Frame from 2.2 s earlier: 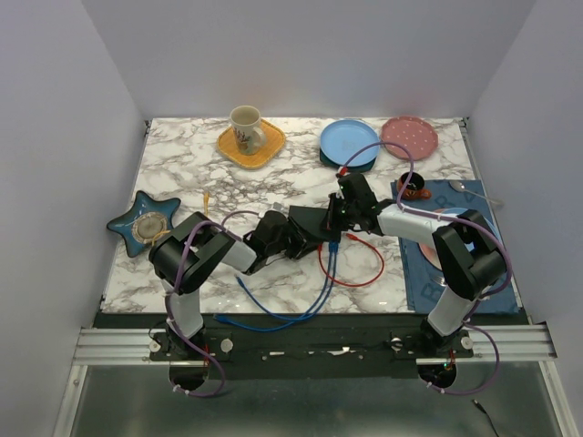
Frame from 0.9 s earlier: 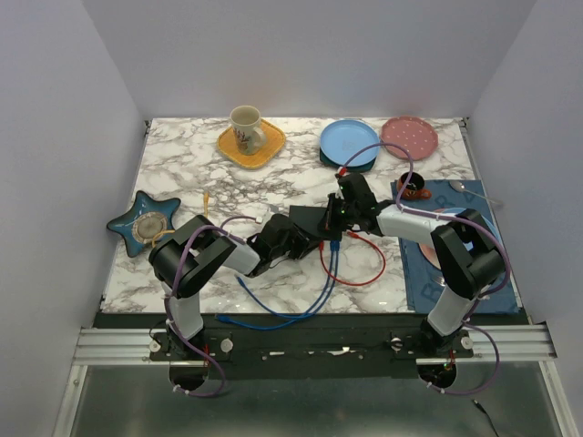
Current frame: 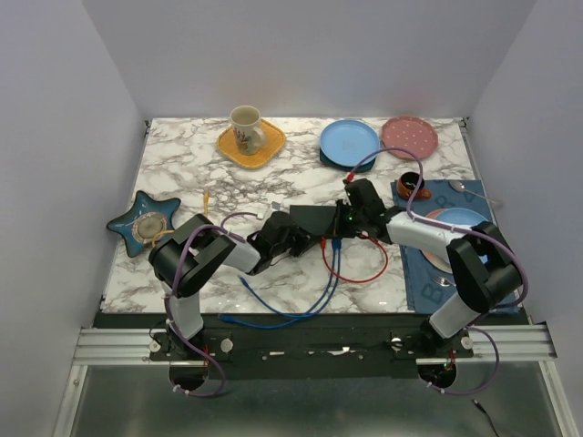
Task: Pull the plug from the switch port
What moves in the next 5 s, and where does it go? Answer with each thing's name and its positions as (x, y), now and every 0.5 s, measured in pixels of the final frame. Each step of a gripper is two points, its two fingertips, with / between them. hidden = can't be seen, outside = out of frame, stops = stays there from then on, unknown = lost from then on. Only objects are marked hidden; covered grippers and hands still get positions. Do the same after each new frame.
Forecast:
blue network cable: (295, 290) (294, 289) (288, 286) (285, 281) stops
robot's left gripper: (318, 238)/(318, 238) (297, 238)/(297, 238) (296, 223)/(296, 223) (280, 227)/(292, 214) (305, 233)/(316, 222) (313, 235)/(322, 227) (316, 233)/(322, 228) (317, 233)/(324, 226) (319, 231)/(322, 229) stops
robot's right gripper: (327, 233)/(327, 233) (334, 237)/(334, 237) (334, 233)/(334, 233) (327, 216)/(327, 216) (324, 217)/(324, 217) (323, 216)/(323, 216) (323, 216)/(323, 216) (322, 215)/(322, 215) (322, 215)/(322, 215) (323, 216)/(323, 216) (331, 232)/(331, 232)

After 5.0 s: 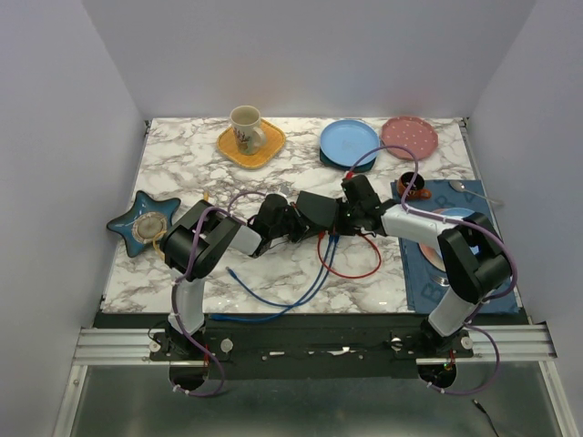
black network switch: (322, 211) (322, 211) (321, 208) (321, 208) (321, 208) (321, 208) (321, 208) (321, 208) (318, 208) (312, 208) (299, 214)
red network cable: (349, 254) (349, 254) (341, 255) (302, 235) (245, 200) (201, 190) (210, 208) stops
robot's left gripper: (321, 229)/(321, 229) (320, 231)/(320, 231) (310, 241)/(310, 241) (271, 183)/(271, 183) (208, 165)/(208, 165) (157, 185)/(164, 168) (198, 182)/(213, 161) (258, 212)/(270, 202) (277, 203)/(286, 196) (275, 212)/(283, 205) (253, 223)/(263, 213)
robot's right gripper: (330, 232)/(330, 232) (327, 232)/(327, 232) (325, 228)/(325, 228) (332, 196)/(332, 196) (340, 214)/(340, 214) (346, 227)/(346, 227) (349, 230)/(349, 230) (357, 229)/(357, 229) (346, 216)/(346, 216) (338, 214)/(338, 214) (330, 214)/(330, 214)

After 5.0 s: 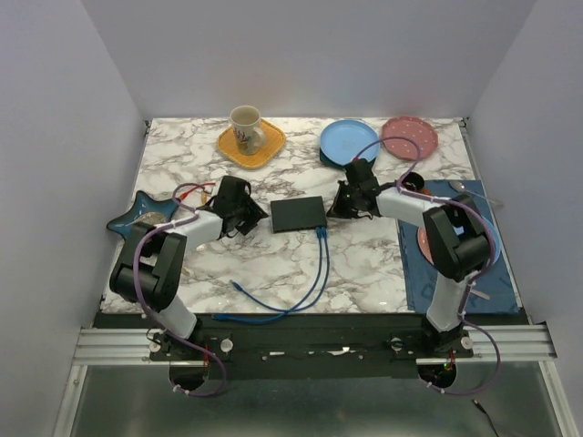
robot's left gripper: (256, 224)/(265, 214) (272, 211)/(282, 203) (291, 216)/(298, 210) (292, 216)/(299, 210) (293, 216)/(300, 210) (293, 215)/(300, 210) (294, 215)/(300, 209) (294, 215)/(301, 209) (294, 215)/(301, 209) (294, 215)/(301, 210) (307, 224)/(313, 218)
robot's right gripper: (328, 214)/(328, 214) (328, 226)/(339, 230) (324, 234)/(331, 238) (324, 228)/(329, 233) (323, 228)/(327, 231) (325, 225)/(328, 228) (325, 226)/(327, 229) (324, 227)/(325, 229) stops

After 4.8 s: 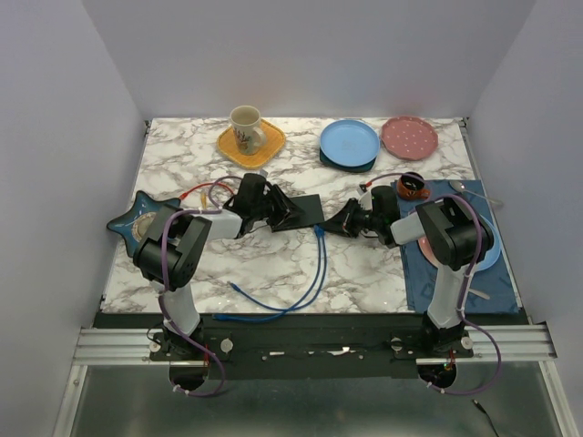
blue network cable: (289, 281) (288, 282) (287, 288) (297, 269) (300, 264) (289, 253) (220, 214) (215, 212) stops
robot's left gripper: (297, 218)/(304, 212) (309, 231)/(316, 225) (308, 226)/(314, 220) (293, 208)/(308, 200) (319, 228)/(338, 234) (319, 244)/(319, 244) (236, 171)/(236, 171) (192, 180)/(215, 163) (257, 197)/(278, 187) (270, 211)/(286, 204) (273, 216)/(287, 209)
robot's right gripper: (321, 227)/(322, 227) (321, 227)/(322, 227) (322, 235)/(323, 235) (340, 205)/(340, 206) (336, 206)/(336, 207) (337, 207)/(340, 208) (340, 212)/(346, 214) (340, 218)/(346, 220) (333, 222)/(339, 224) (324, 231)/(331, 235) (316, 225)/(322, 229)

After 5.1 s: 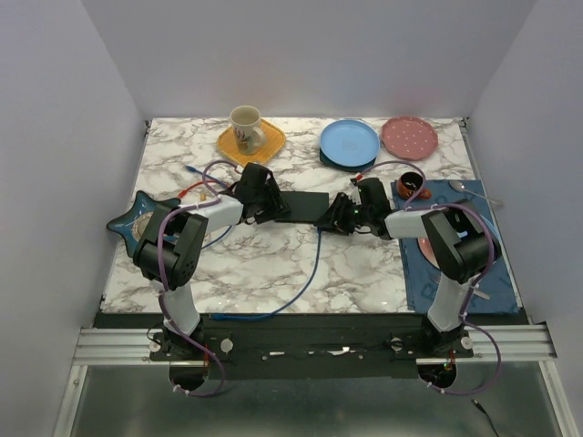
black network switch: (302, 207) (303, 207) (308, 205) (315, 205) (316, 205) (315, 205) (312, 206) (309, 208) stops
blue network cable: (281, 289) (281, 289) (282, 288) (283, 287) (283, 287) (284, 287) (285, 287) (295, 287) stops
robot's left gripper: (275, 216)/(289, 209) (275, 219)/(289, 211) (282, 209)/(297, 202) (288, 203)/(302, 196) (284, 204)/(298, 196) (275, 190)/(289, 182) (274, 202)/(283, 195) (272, 217)/(280, 210) (261, 199)/(270, 190) (297, 198)/(303, 193) (303, 204)/(307, 199)
robot's right gripper: (315, 224)/(321, 228) (316, 224)/(322, 228) (318, 224)/(324, 229) (321, 225)/(327, 229) (337, 232)/(347, 236) (347, 227)/(347, 227) (343, 206)/(343, 206) (334, 200)/(334, 200) (338, 205)/(347, 210) (330, 222)/(337, 228) (328, 221)/(333, 225)

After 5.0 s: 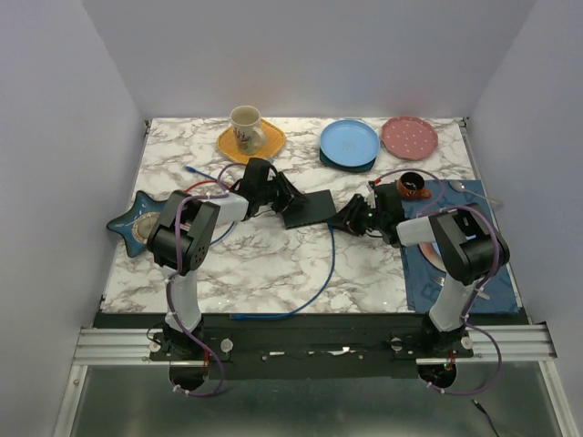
blue network cable: (299, 288) (299, 288) (299, 288) (299, 288) (299, 288) (300, 290) (300, 290) (299, 296) (305, 276) (304, 280) (298, 285)
robot's left gripper: (303, 204)/(307, 199) (302, 207)/(307, 202) (303, 208)/(307, 203) (320, 225)/(324, 221) (317, 215)/(321, 212) (314, 214)/(318, 211) (312, 232)/(318, 229) (313, 222)/(318, 218) (300, 223)/(318, 214) (310, 235)/(332, 236) (330, 247)/(330, 247)
robot's right gripper: (328, 221)/(333, 225) (329, 220)/(332, 223) (330, 221)/(331, 222) (330, 221)/(331, 222) (330, 223)/(331, 224) (331, 227)/(332, 228) (330, 227)/(331, 228) (330, 236)/(331, 236) (340, 201)/(340, 201) (336, 207)/(336, 207) (328, 213)/(329, 213)

